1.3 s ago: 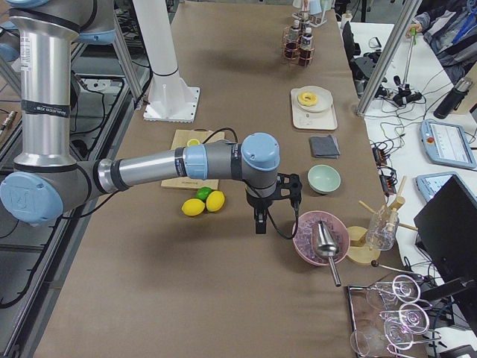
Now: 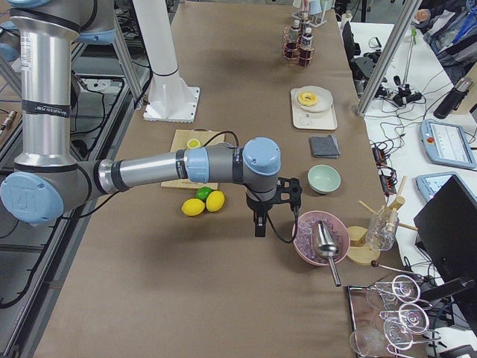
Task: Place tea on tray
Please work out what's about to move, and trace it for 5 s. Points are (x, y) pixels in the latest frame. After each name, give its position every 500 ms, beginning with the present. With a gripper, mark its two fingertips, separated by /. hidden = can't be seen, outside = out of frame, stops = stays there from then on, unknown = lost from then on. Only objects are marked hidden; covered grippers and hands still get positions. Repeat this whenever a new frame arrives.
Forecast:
tea bottle with white cap: (291, 42) (291, 42) (291, 42) (291, 42) (291, 42) (291, 42) (293, 35) (295, 23) (284, 13) (273, 37) (262, 62)
robot's left gripper: outside/(274, 4) (284, 10)/(281, 17) (292, 20)/(289, 28) (296, 23)/(292, 31) (297, 23)/(294, 30) (297, 24)/(295, 29) (298, 23)/(297, 26) (301, 8)/(300, 10) outside (276, 16)/(276, 19) (263, 49)/(262, 52)

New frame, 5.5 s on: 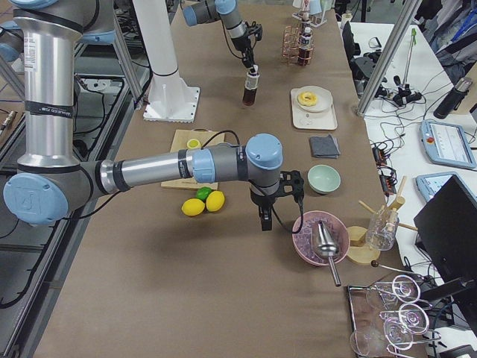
robot's left gripper: (254, 70)/(253, 74) (252, 75)/(251, 79) (252, 76)/(251, 80) (252, 72)/(250, 81) (258, 60)/(256, 70) (276, 31)/(274, 38) (285, 9)/(281, 16) outside/(281, 6) outside/(279, 3) stops
robot's right gripper: (263, 201)/(266, 227) (263, 202)/(266, 227) (262, 203)/(265, 228) (262, 199)/(264, 224) (265, 183)/(269, 208) (274, 145)/(276, 168) (270, 100)/(270, 119) (256, 75)/(254, 90) (248, 68)/(246, 81) (246, 71)/(245, 83) (247, 73)/(246, 83)

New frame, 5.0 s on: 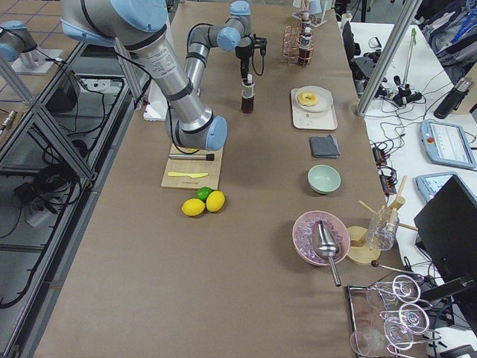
tea bottle with white cap: (247, 95) (247, 95) (259, 95) (277, 95) (294, 95) (304, 100) (313, 104) (320, 107) stops
robot's left gripper: outside/(278, 2) outside/(278, 2) outside/(278, 2) outside/(274, 2) outside/(271, 2) outside/(271, 1) outside/(271, 1) outside/(270, 1) outside/(270, 0) outside outside
robot's right gripper: (247, 73)/(246, 83) (249, 76)/(248, 83) (250, 78)/(249, 82) (263, 76)/(263, 80) (296, 77)/(296, 81) (319, 81)/(319, 86) (323, 86)/(324, 90) (323, 88)/(324, 92) (323, 84)/(324, 93) (322, 79)/(323, 93) (301, 110)/(305, 126)

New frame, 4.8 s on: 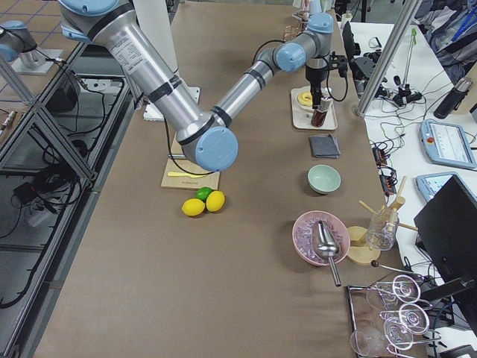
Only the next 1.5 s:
robot's right gripper: (312, 94)/(314, 109) (280, 147)/(286, 166) (258, 191)/(265, 214) (247, 215)/(254, 240)

